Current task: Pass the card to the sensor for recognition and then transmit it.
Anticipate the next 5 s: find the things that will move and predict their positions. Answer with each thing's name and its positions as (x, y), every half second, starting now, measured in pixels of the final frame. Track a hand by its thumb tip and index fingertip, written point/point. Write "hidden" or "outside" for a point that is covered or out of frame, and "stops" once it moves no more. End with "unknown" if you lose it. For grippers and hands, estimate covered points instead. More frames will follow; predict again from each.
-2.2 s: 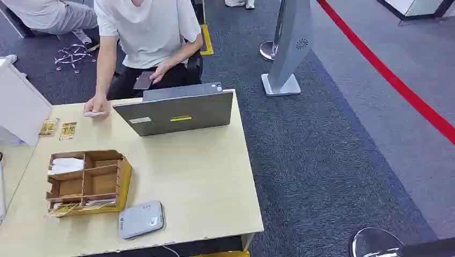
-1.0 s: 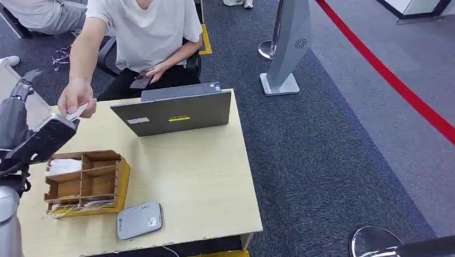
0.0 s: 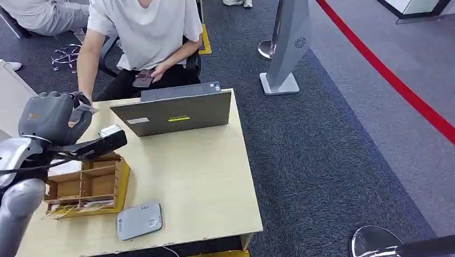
white card: (87, 108) (114, 179) (119, 203) (122, 207) (127, 213) (115, 202) (83, 156) (45, 108) hidden hidden hidden
left robot hand: (87, 111)/(85, 99) (112, 178)/(104, 170) (121, 204)/(116, 195) (125, 208)/(122, 198) (128, 215)/(126, 203) (119, 203)/(118, 191) (89, 154)/(87, 146) (49, 109)/(45, 100) (60, 109)/(43, 74) (70, 145)/(52, 102) (77, 188)/(62, 142)
human hand on the left: (87, 107)/(81, 111) (99, 120)/(92, 126) (99, 120)/(92, 127) (99, 120)/(92, 127) (98, 120)/(92, 127) (98, 120)/(92, 127) (99, 120)/(92, 127) (65, 108)/(68, 118) (75, 107)/(68, 117) (93, 106)/(82, 115) (108, 102)/(97, 110)

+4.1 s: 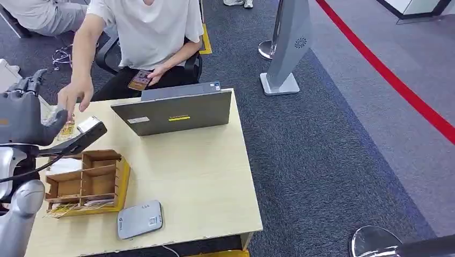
tan patterned card: (99, 203) (99, 203) (99, 203) (99, 203) (99, 203) (99, 203) (98, 203) (99, 199) (93, 166) (90, 143) (89, 124)
left robot hand: (64, 111)/(45, 70) (71, 154)/(54, 110) (79, 196)/(64, 150) (86, 228)/(71, 181) (93, 220)/(75, 177) (98, 218)/(85, 180) (92, 209)/(90, 198) (96, 200)/(93, 189) (83, 170)/(86, 160) (79, 162)/(73, 139) (79, 159)/(59, 122)
human hand on the left: (81, 109)/(70, 119) (96, 105)/(85, 114) (112, 101)/(100, 109) (121, 98)/(108, 105) (109, 98)/(92, 100) (109, 98)/(92, 100) (109, 98)/(92, 100) (109, 98)/(93, 100) (88, 90)/(91, 100) (84, 93)/(88, 103) (86, 99)/(85, 108)
human hand on the right: (148, 77)/(143, 84) (146, 76)/(142, 83) (145, 75)/(140, 82) (143, 74)/(139, 82) (141, 72)/(139, 81) (142, 69)/(139, 80) (141, 73)/(139, 80) (145, 76)/(139, 81) (146, 72)/(139, 83) stops

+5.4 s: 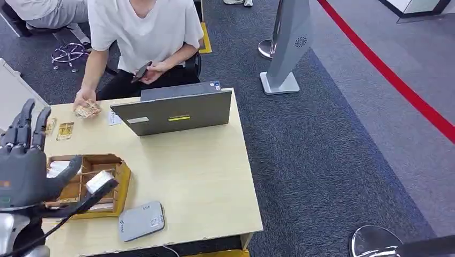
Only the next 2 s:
dark smartphone: (141, 72) (145, 75) (149, 78) stops
human hand on the left: (87, 104)/(82, 111) (94, 110)/(89, 118) (100, 117)/(95, 124) stops
human hand on the right: (148, 68)/(139, 78) (152, 71)/(141, 78) (156, 75)/(142, 78) stops

